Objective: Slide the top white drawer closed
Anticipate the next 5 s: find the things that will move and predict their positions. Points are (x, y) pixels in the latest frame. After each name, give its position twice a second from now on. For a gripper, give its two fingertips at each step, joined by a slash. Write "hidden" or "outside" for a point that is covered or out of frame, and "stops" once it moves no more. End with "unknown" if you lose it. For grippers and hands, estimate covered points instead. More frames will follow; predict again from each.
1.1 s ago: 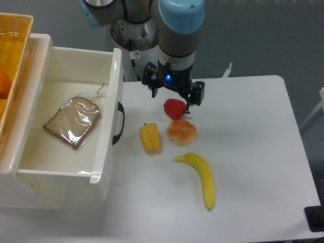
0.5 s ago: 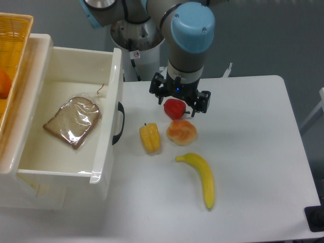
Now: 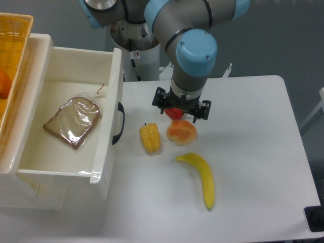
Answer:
white drawer with black handle: (71, 117) (71, 117) (71, 117) (71, 117) (70, 117) (68, 116) (57, 116) (47, 116) (37, 116) (28, 115) (25, 114)
bread slice in plastic wrap: (73, 121) (73, 121) (73, 121) (73, 121) (73, 121) (70, 120) (58, 120) (47, 120) (35, 120) (26, 119) (22, 118)
gripper: (192, 119)/(163, 112) (191, 125)/(162, 119) (176, 132)/(149, 125) (164, 136)/(138, 128) (159, 137)/(133, 129) (154, 138)/(128, 130) (143, 139)/(116, 130) (131, 139)/(104, 129) (119, 138)/(91, 127) (110, 137)/(82, 127) (104, 136)/(76, 126)

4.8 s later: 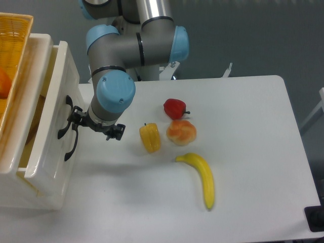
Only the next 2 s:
gripper: (106, 137)/(78, 126) (104, 136)/(76, 125) (101, 136)/(72, 125) (109, 138)/(81, 127) (161, 140)/(132, 129)

